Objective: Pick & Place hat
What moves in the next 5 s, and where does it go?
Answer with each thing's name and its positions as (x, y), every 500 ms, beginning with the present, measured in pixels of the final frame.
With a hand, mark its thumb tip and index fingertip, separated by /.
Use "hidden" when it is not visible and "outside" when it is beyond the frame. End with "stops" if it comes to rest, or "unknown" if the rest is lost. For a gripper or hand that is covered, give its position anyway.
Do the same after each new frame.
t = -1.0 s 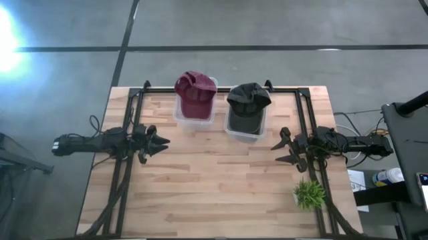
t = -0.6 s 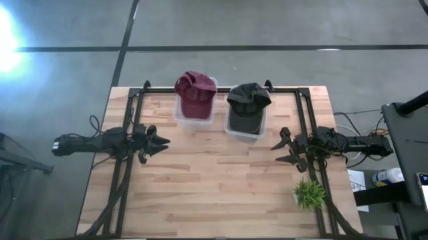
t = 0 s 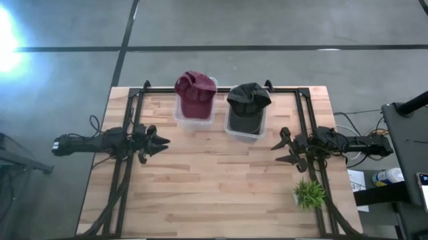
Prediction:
hand on the left: outside outside outside outside outside outside outside outside outside (40, 53)/(48, 57) (31, 155)/(24, 168)

